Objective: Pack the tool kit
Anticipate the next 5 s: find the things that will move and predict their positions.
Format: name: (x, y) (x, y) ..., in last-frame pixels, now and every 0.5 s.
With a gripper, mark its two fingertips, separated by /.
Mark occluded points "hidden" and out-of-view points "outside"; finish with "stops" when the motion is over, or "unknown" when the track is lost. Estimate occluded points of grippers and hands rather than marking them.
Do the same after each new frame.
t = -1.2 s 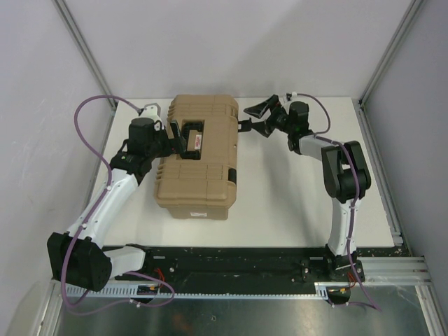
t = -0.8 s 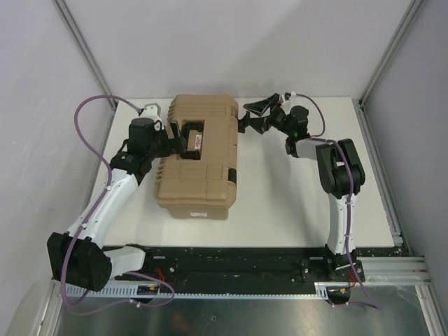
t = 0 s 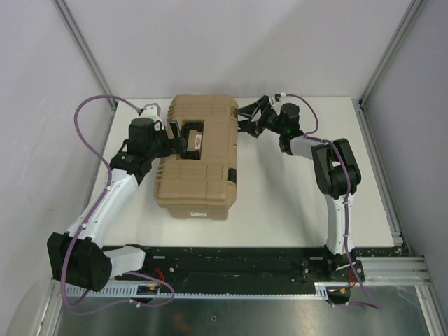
robot's left gripper: (160, 145)/(183, 142) (160, 145)/(183, 141) (160, 145)/(183, 141) (160, 145)/(183, 141) (160, 145)/(184, 141) (160, 145)/(184, 141) (160, 145)/(184, 141) (160, 143)/(184, 139) (164, 142)/(186, 137) (168, 140)/(189, 135) (170, 139)/(189, 134)
robot's right gripper: (235, 111)/(238, 125) (232, 106)/(239, 120) (223, 108)/(236, 119) (224, 109)/(239, 119) (227, 112)/(242, 121) (237, 115)/(250, 124) (247, 114)/(257, 122) (251, 125)/(254, 126) (247, 121)/(249, 122) (243, 122)/(244, 122) (233, 139)/(234, 139)

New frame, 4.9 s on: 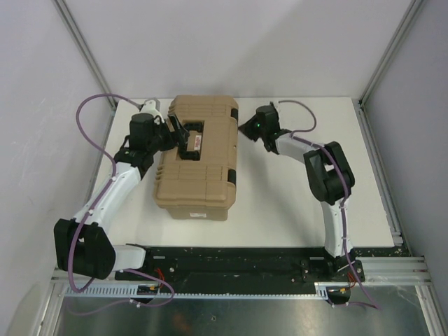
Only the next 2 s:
robot's left gripper: (170, 139)/(189, 134) (166, 139)/(187, 133) (158, 138)/(181, 134) (121, 145)/(149, 142) (115, 159)/(144, 154)
robot's right gripper: (237, 129)/(237, 130) (227, 157)/(228, 158) (255, 129)/(273, 139) (316, 129)/(337, 143) (343, 140)/(365, 157)

